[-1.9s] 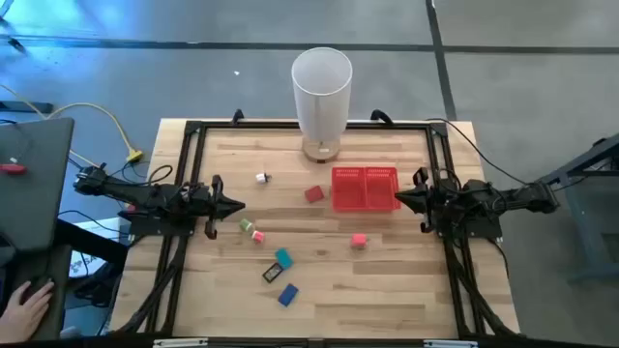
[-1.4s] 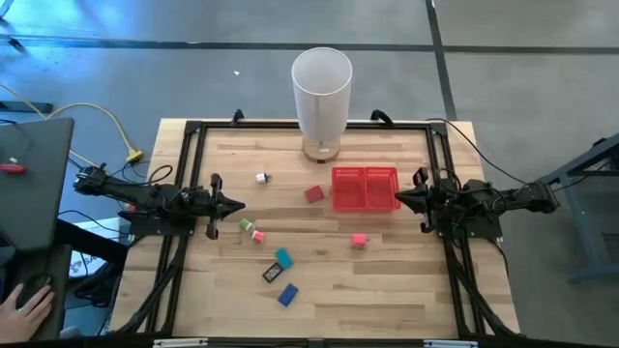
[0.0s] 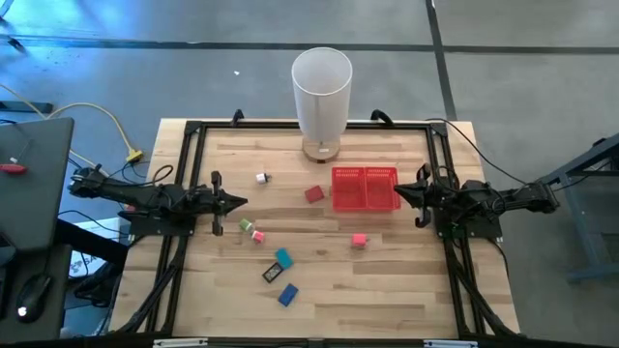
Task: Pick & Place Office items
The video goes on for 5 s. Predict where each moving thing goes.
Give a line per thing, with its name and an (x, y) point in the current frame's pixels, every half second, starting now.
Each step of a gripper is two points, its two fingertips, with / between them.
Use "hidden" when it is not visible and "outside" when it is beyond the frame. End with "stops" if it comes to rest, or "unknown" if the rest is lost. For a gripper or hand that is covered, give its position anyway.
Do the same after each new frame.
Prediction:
robot's left gripper: (248, 202)/(248, 202) (249, 200)/(249, 207) (249, 193)/(251, 205) (249, 193)/(251, 205) (249, 190)/(251, 203) (249, 176)/(252, 187) (258, 162)/(263, 171) (260, 167)/(264, 176) (270, 173)/(273, 183) (272, 180)/(274, 191) (265, 168)/(272, 187)
robot's right gripper: (393, 187)/(393, 187) (398, 177)/(398, 176) (399, 174)/(400, 170) (402, 176)/(405, 167) (393, 178)/(399, 161) (372, 183)/(378, 167) (365, 184)/(371, 168) (361, 188)/(366, 171) stops

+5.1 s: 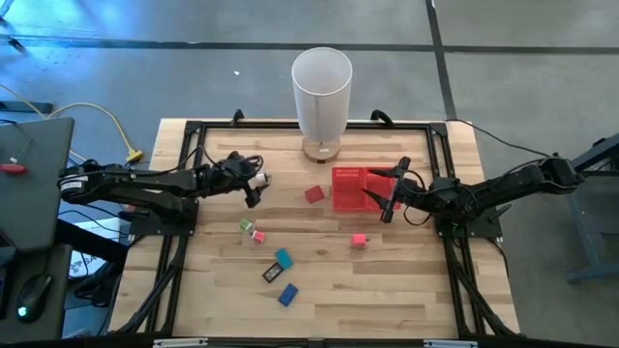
robot's left gripper: (260, 164)/(269, 183) (255, 166)/(263, 185) (251, 169)/(259, 187) (249, 172)/(258, 188) (250, 170)/(259, 187) (249, 170)/(258, 187) (252, 173)/(260, 190) (256, 173)/(265, 189) stops

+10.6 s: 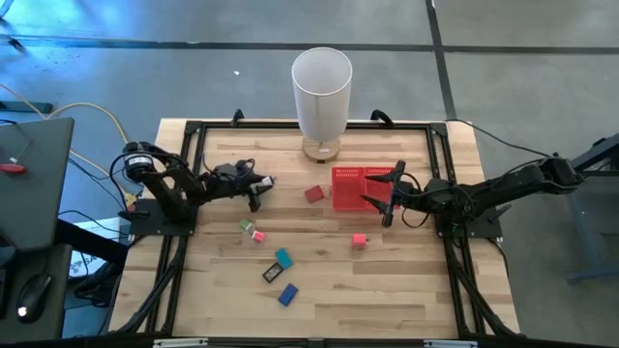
small white stamp with dark tip: (268, 181) (271, 183) (273, 185) (275, 185) (275, 185) (276, 185) (278, 185) (282, 188) (287, 187) stops
robot's left gripper: (271, 180)/(273, 186) (275, 183)/(277, 189) (277, 184)/(279, 191) (279, 184)/(281, 191) (277, 183)/(279, 190) (280, 182)/(282, 190) (283, 182)/(284, 190) (286, 183)/(288, 191) (292, 185)/(293, 193) stops

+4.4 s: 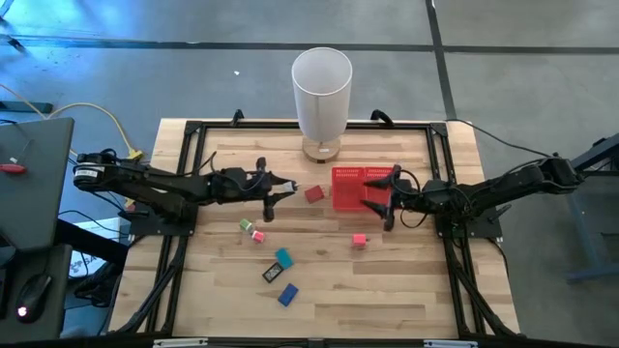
small white stamp with dark tip: (289, 187) (290, 188) (290, 189) (290, 189) (290, 189) (290, 189) (291, 189) (292, 192) (295, 193) (301, 194) (305, 195)
robot's left gripper: (294, 183)/(295, 191) (294, 183)/(296, 192) (295, 184)/(296, 192) (294, 184)/(296, 192) (294, 184)/(296, 193) (294, 184)/(295, 193) (294, 185)/(295, 193) (296, 189)/(297, 197) (301, 188)/(302, 196) (308, 191)/(309, 199) (308, 191)/(309, 200)
robot's right gripper: (359, 200)/(361, 185) (357, 194)/(359, 184) (352, 194)/(355, 187) (352, 194)/(355, 187) (352, 194)/(355, 187) (352, 194)/(354, 187) (351, 195)/(354, 187) (351, 194)/(352, 186) (351, 191)/(352, 183) (347, 193)/(348, 184) (326, 194)/(327, 184)

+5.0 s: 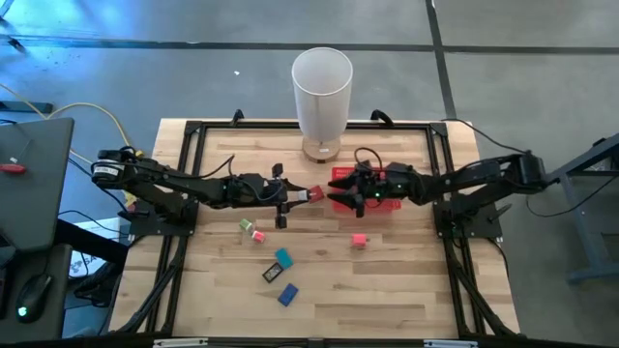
small white stamp with dark tip: (305, 195) (305, 195) (305, 193) (305, 193) (306, 194) (307, 194) (308, 194) (313, 194) (317, 193) stops
robot's left gripper: (308, 191)/(309, 200) (308, 191)/(309, 199) (308, 189)/(309, 198) (308, 189)/(309, 197) (308, 190)/(309, 198) (308, 190)/(309, 199) (311, 189)/(312, 197) (318, 189)/(318, 198) (322, 187)/(322, 195) stops

